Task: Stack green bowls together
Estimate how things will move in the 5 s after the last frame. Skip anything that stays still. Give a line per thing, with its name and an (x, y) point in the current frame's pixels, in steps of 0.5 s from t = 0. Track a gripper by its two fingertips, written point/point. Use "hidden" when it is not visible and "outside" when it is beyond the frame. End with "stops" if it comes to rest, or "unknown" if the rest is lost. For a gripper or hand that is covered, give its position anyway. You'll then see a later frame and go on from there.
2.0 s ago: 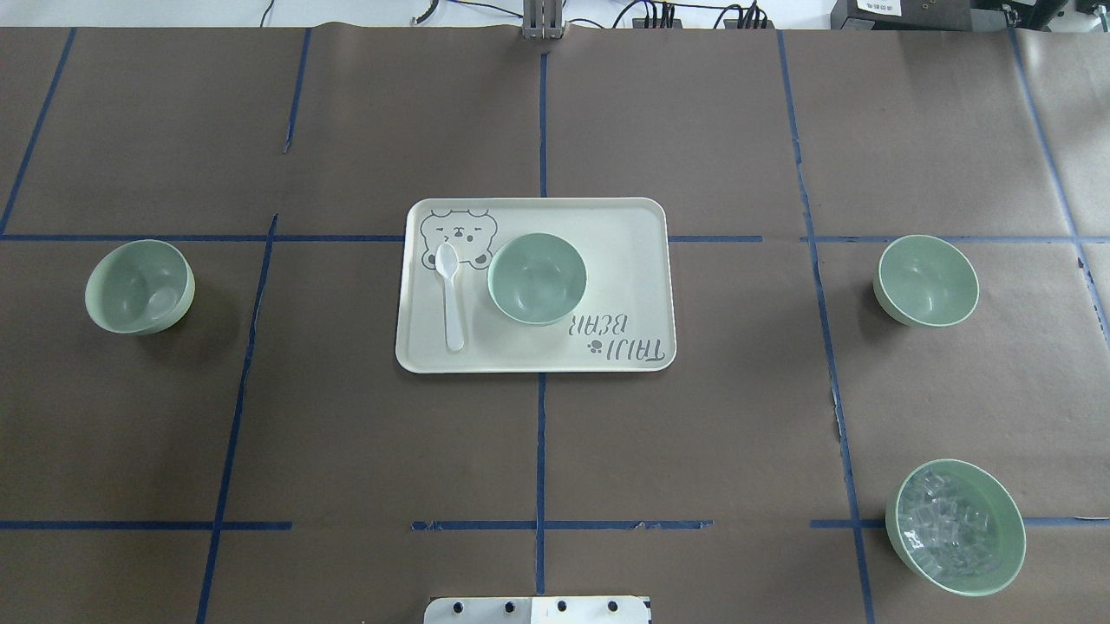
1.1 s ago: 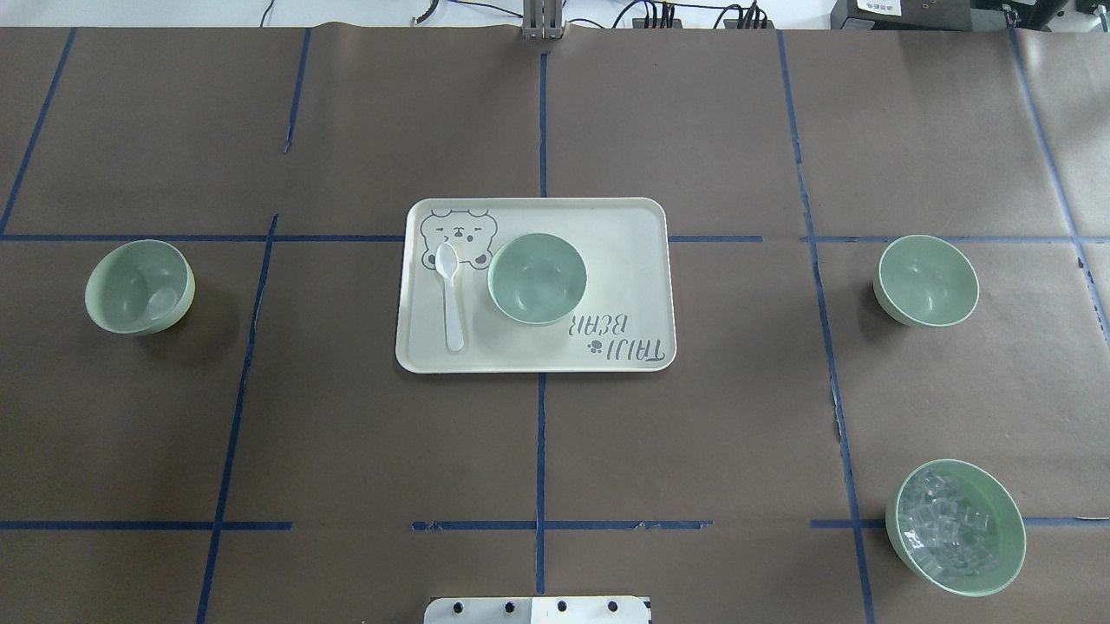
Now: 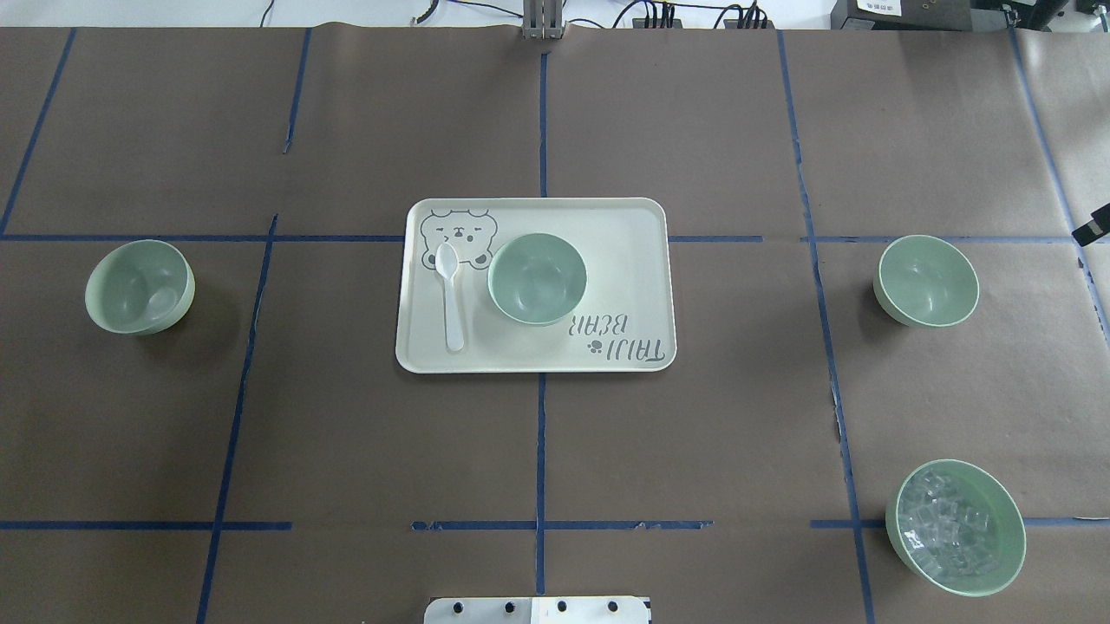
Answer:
empty green bowl: (926, 281) (926, 281) (926, 281) (919, 276) (902, 263) (752, 235) (548, 258) (530, 266) (531, 263) (530, 271) (534, 274)
robot's right gripper: (1077, 240)/outside (975, 259)/(1024, 259) (946, 273)/(994, 275) (946, 283)/(977, 284) (944, 275)/(946, 276) (800, 248)/(802, 249) (600, 281)/(602, 282) (574, 288)/(577, 289) (576, 282)/(579, 283) (569, 283)/(581, 288) (564, 243)/(616, 268)

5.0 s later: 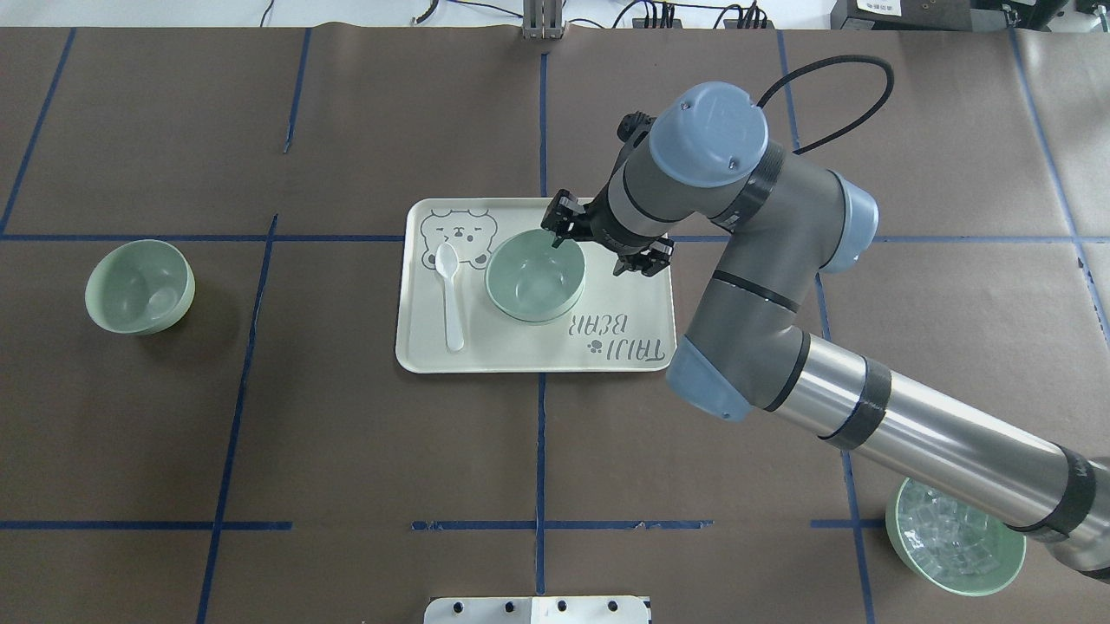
empty green bowl: (139, 288) (139, 288) (139, 288) (175, 270) (259, 230) (425, 229) (519, 244) (528, 254) (529, 261) stops
robot's left gripper: outside outside/(32, 271) (59, 285)/(114, 291) (91, 291)/(115, 293) (182, 244)/(184, 243) (417, 252)/(420, 251) (479, 257)/(482, 256) (488, 274)/(490, 273) (482, 279)/(497, 275) (415, 258)/(477, 243) (187, 179)/(255, 187)
robot's right gripper: (564, 243)/(616, 268) (661, 220)/(723, 250) (693, 223)/(755, 250) (693, 222)/(756, 249) (708, 219)/(771, 247) (811, 212)/(874, 233) (843, 219)/(908, 235) (846, 221)/(910, 236) (846, 221)/(910, 236) (865, 216)/(930, 230) (1011, 185)/(1074, 187)

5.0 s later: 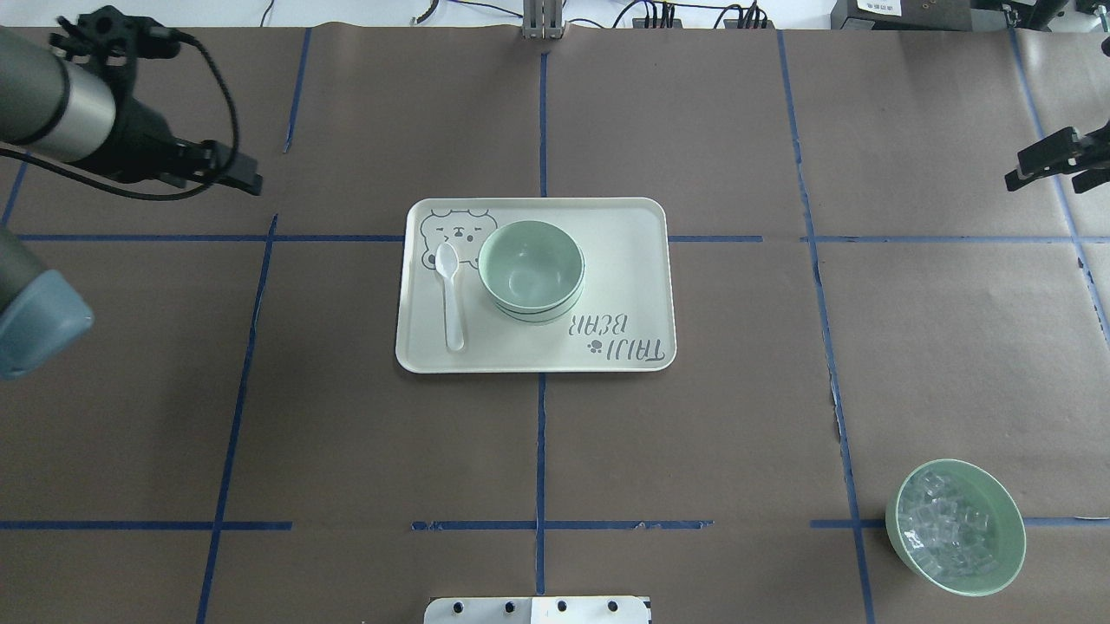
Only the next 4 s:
robot's left gripper: (187, 179)/(255, 187) outside outside outside outside outside outside outside outside
robot's right gripper: (1011, 185)/(1074, 187) outside outside outside outside outside outside stops

